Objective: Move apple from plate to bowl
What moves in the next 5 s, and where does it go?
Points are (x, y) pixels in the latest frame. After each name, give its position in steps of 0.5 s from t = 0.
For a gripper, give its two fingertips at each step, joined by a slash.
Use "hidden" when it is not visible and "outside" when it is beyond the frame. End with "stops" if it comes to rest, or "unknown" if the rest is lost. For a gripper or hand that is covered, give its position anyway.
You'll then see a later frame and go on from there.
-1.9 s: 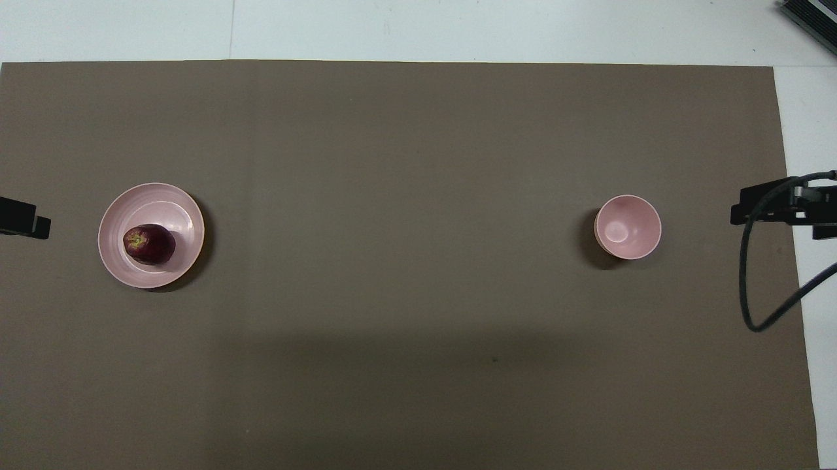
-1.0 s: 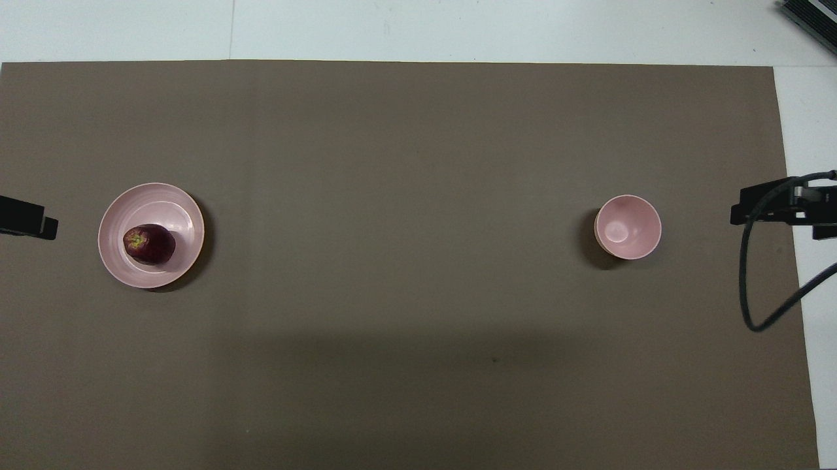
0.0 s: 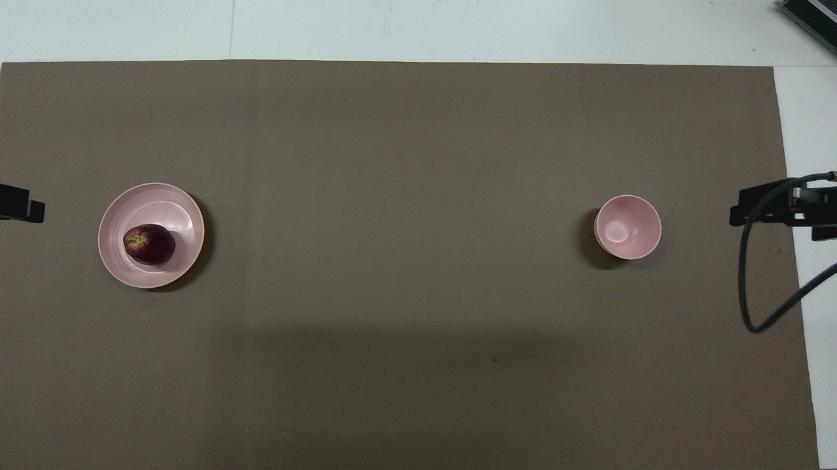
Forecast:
dark red apple: (149, 244) (149, 244) (149, 244) (149, 244) (149, 244) (149, 244) (149, 244) (159, 237) (211, 219) (277, 203) (342, 187)
robot's left gripper: (36, 212)/outside (41, 207)/outside (56, 202)/outside (104, 221)/(41, 218) (131, 228)/(76, 225) (156, 228)/(109, 225) (155, 239)/(122, 237) (160, 233)/(129, 229) (216, 213)/(189, 213) (285, 185)/(265, 193) (355, 165)/(334, 176)
robot's right gripper: (813, 231)/(736, 217) (812, 226)/(736, 212) (784, 208)/(712, 195) (673, 179)/(612, 172) (591, 175)/(539, 167) (537, 173)/(490, 163) (500, 194)/(457, 181) (496, 198)/(453, 184) (482, 185)/(443, 157) (449, 186)/(438, 129) (398, 212)/(392, 154)

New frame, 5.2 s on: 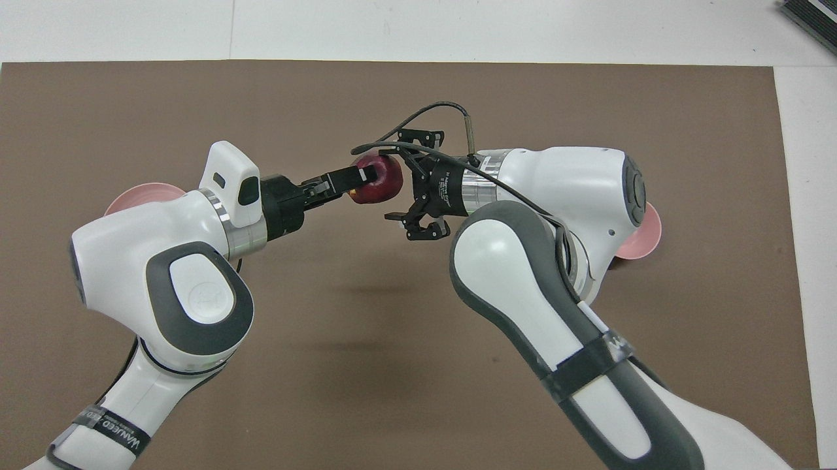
dark red apple: (375, 179) (390, 186) (391, 187) (410, 184) (471, 182) (572, 194) (650, 208) (646, 228) (634, 232) stops
robot's left gripper: (371, 170)/(349, 180) (390, 180)/(367, 189) (389, 178)/(367, 187) (398, 176)/(374, 186) (389, 172)/(356, 187) (365, 164)/(334, 181) (336, 172)/(299, 181) (284, 197)/(236, 194) (242, 193)/(188, 188) stops
robot's right gripper: (389, 213)/(383, 155) (389, 213)/(382, 156) (389, 209)/(381, 162) (407, 202)/(394, 158) (470, 193)/(448, 156) (584, 195)/(549, 174) (678, 215)/(640, 208) (662, 228)/(625, 222) (651, 234)/(615, 229) (653, 235)/(608, 227) (669, 210)/(618, 202)

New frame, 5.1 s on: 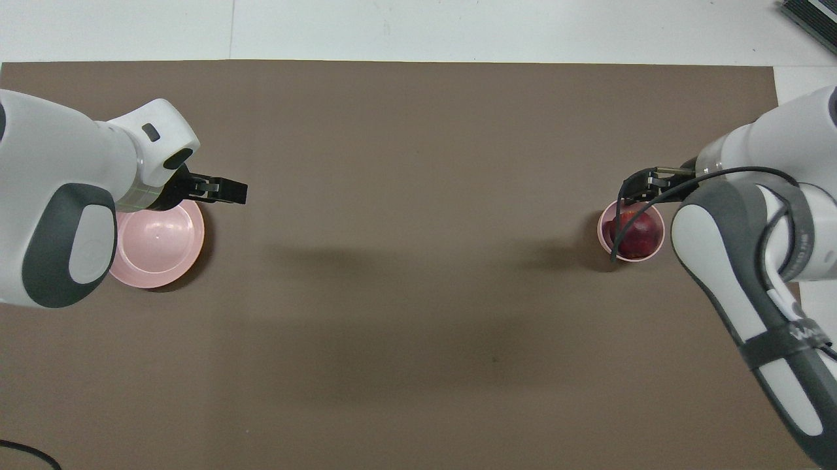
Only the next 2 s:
robot's left gripper: (240, 196)/(185, 190) (192, 183)/(128, 177) (128, 200)/(51, 195) (110, 218)/(29, 212) (82, 233)/outside
robot's right gripper: (682, 206)/(629, 199) (759, 224)/(693, 222) (833, 235)/(756, 234) outside/(761, 250) outside/(763, 251)

